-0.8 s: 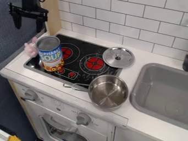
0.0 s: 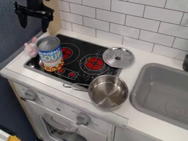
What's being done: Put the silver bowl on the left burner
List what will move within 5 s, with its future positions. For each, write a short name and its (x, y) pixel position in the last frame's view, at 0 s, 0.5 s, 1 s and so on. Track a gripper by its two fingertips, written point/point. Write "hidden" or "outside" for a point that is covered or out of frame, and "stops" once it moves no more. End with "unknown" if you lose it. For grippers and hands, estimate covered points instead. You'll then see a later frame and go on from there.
silver bowl with wire handle: (107, 92) (107, 92) (107, 92) (107, 92) (107, 92) (108, 93) (111, 94) (108, 83) (103, 52) (92, 32) (80, 27)
black robot gripper: (24, 28)/(44, 32) (45, 33)/(65, 38) (66, 42)/(85, 49) (83, 59)/(98, 71) (87, 73)/(102, 86) (93, 82)/(100, 89) (98, 87)/(100, 89) (94, 75)/(97, 77) (87, 47)/(89, 48) (76, 29)/(79, 30) (65, 24)/(68, 25)

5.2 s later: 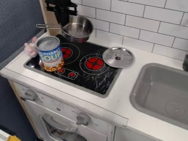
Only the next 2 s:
silver bowl with wire handle: (76, 29) (75, 35) (73, 42) (73, 45) (73, 46)
black robot gripper: (62, 26)/(65, 26) (61, 32)/(64, 33) (60, 39)/(63, 40) (60, 45)/(63, 46) (56, 45)/(66, 48)

